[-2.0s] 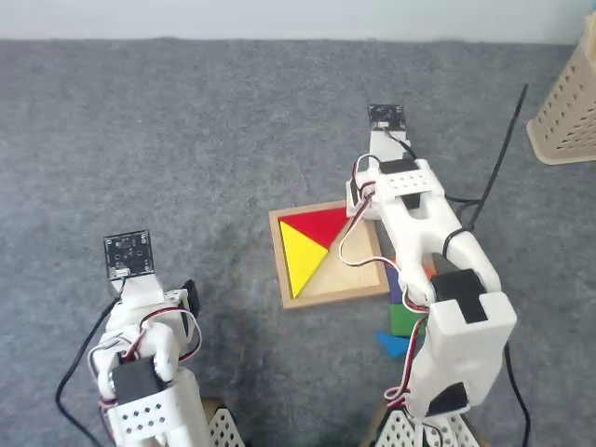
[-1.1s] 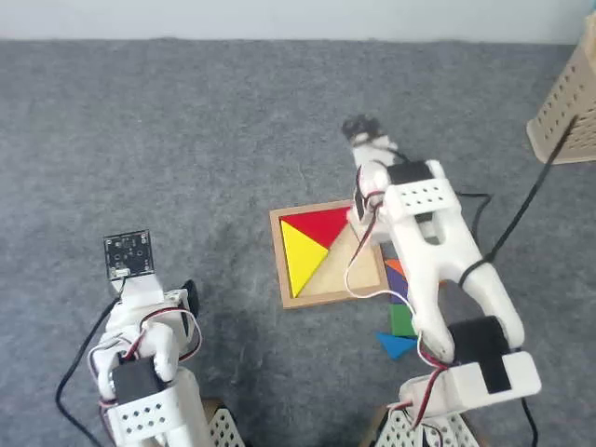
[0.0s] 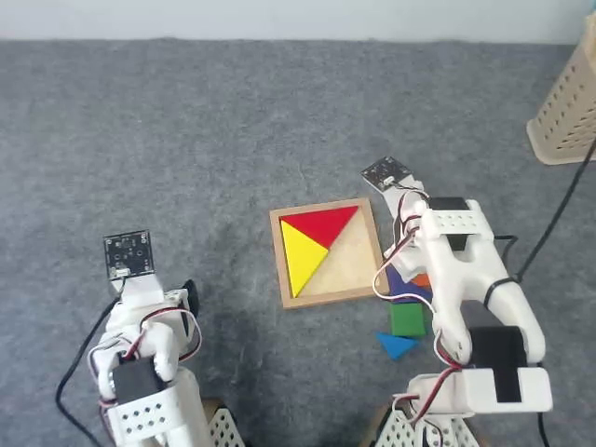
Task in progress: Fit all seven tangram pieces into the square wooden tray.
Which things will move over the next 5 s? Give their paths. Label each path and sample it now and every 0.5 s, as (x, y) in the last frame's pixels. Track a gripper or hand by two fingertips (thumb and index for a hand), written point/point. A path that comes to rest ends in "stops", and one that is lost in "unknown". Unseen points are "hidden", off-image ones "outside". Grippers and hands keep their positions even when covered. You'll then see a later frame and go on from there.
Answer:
orange parallelogram: (415, 272) (413, 273) (417, 269) (426, 263) hidden hidden (361, 253) (361, 254) (361, 254) hidden hidden
purple triangle: (403, 290) (403, 300) (402, 311) (402, 311) (402, 311) (402, 311) (402, 311) (402, 311) (402, 311) hidden hidden
green square: (407, 320) (408, 332) (409, 345) stops
blue triangle: (396, 344) (396, 356) (396, 366) stops
right gripper: (408, 269)/(428, 252) (408, 282)/(425, 264) (415, 280)/(430, 264) (401, 257)/(418, 247) (361, 239)/(381, 233) (352, 246)/(372, 241) (349, 248)/(373, 241) (351, 251)/(377, 245) (352, 249)/(376, 240) (350, 259)/(371, 248) (348, 278)/(366, 265)

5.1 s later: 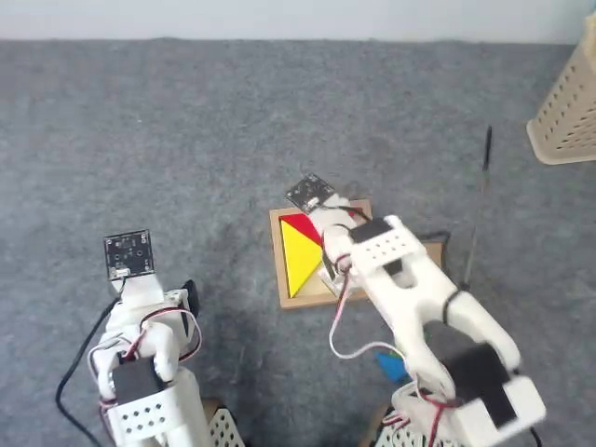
square wooden tray: (329, 253) (329, 253) (329, 253) (329, 253) (329, 254) (329, 259) (330, 264) (331, 268) stops
red triangle: (322, 224) (322, 224) (322, 224) (322, 224) (323, 225) (325, 230) (327, 234) (329, 237) stops
orange parallelogram: hidden hidden (359, 268) (359, 268) (359, 268) hidden hidden hidden hidden (339, 298) (334, 301)
right gripper: (347, 282)/(365, 268) (355, 272)/(366, 264) (346, 259)/(356, 253) (346, 259)/(356, 253) (346, 262)/(355, 256) (342, 274)/(350, 267) (338, 286)/(345, 279) (332, 296)/(339, 289) (344, 286)/(352, 278) (348, 284)/(355, 277) (340, 294)/(347, 286)

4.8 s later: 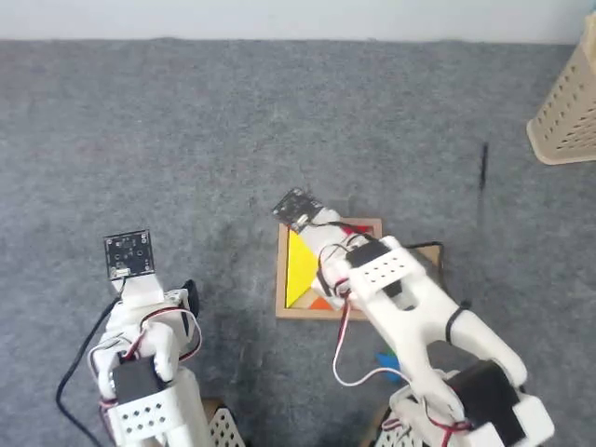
orange parallelogram: (337, 300) (330, 302) (327, 302) (324, 302) (321, 302) (319, 302) stops
right gripper: (342, 291)/(349, 284) (336, 297)/(344, 290) (333, 296)/(340, 289) (330, 296)/(337, 288) (330, 293)/(337, 286) (334, 287)/(342, 280) (338, 281)/(346, 274) (347, 274)/(356, 268) (364, 264)/(373, 259) (377, 256)/(386, 253) (376, 258)/(385, 255)

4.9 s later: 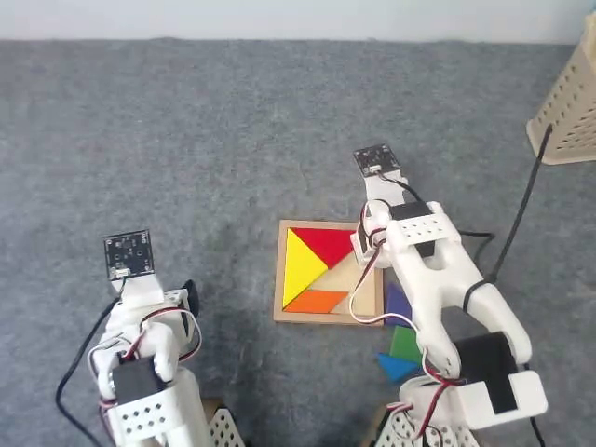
square wooden tray: (330, 273) (330, 273) (330, 255) (334, 251) stops
red triangle: (329, 242) (329, 242) (322, 227) (331, 223) stops
yellow triangle: (300, 269) (300, 269) (298, 259) (304, 250) stops
orange parallelogram: (316, 302) (316, 302) (321, 288) (323, 281) stops
purple triangle: (402, 311) (402, 311) (404, 311) (404, 311) (404, 311) hidden hidden (420, 260) hidden (421, 261) (421, 261)
green square: (409, 345) (409, 345) (409, 345) (409, 345) (409, 345) (409, 345) (418, 331) (447, 290) hidden (449, 290) (449, 290)
blue triangle: (396, 366) (396, 366) (396, 366) (396, 366) (396, 366) (395, 366) (393, 374) (388, 392) stops
right gripper: (376, 258)/(386, 254) (374, 260)/(384, 256) (378, 237)/(387, 234) (377, 247)/(387, 242) (390, 294)/(401, 284) (401, 340)/(413, 317) (409, 329)/(422, 299) (428, 276)/(448, 255) (400, 336)/(409, 310) (394, 366)/(396, 342) (390, 380)/(391, 355)

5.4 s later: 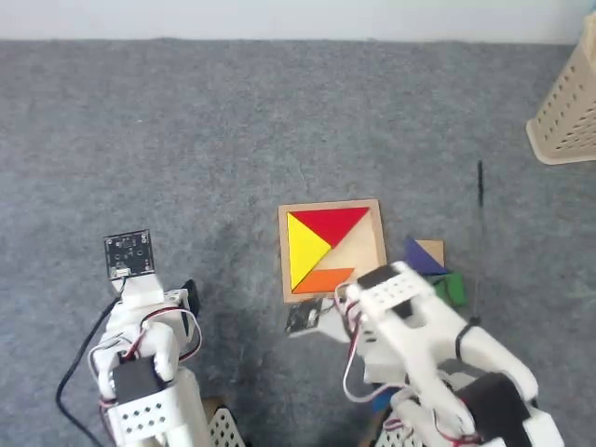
blue triangle: (385, 396) (383, 366) (382, 368) (381, 389) (375, 390) (370, 391) (364, 400) (358, 410) (354, 419) stops
right gripper: (387, 373)/(392, 348) (402, 324)/(412, 301) (399, 329)/(407, 307) (384, 371)/(386, 347) (377, 371)/(381, 347) (370, 371)/(376, 347) (386, 354)/(396, 333) (407, 333)/(421, 316) (426, 320)/(443, 306) (433, 336)/(450, 322) (436, 338)/(454, 324)

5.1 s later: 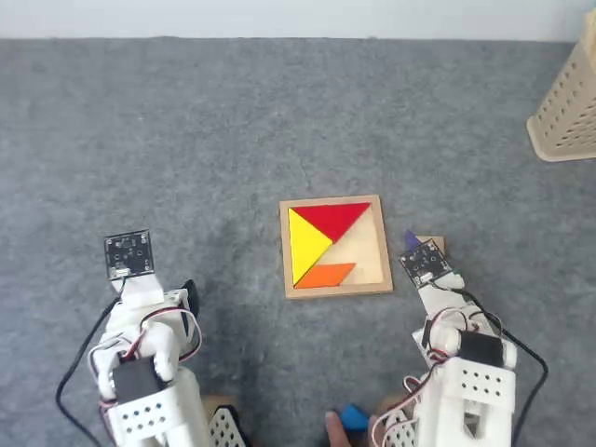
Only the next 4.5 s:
blue triangle: (354, 419) hidden hidden hidden (480, 273) (453, 201) (453, 201) (453, 201) (453, 201) hidden
right gripper: (437, 338)/(454, 324) (437, 338)/(454, 324) (436, 338)/(453, 324) (435, 338)/(453, 324) (435, 338)/(453, 324) (438, 331)/(456, 319) (445, 314)/(466, 307) (453, 297)/(475, 293) (451, 259)/(472, 255) (425, 248)/(442, 235)
human hand: (332, 415)/(373, 419) (335, 438)/(360, 435) outside outside (459, 439)/(470, 396) outside outside outside outside outside

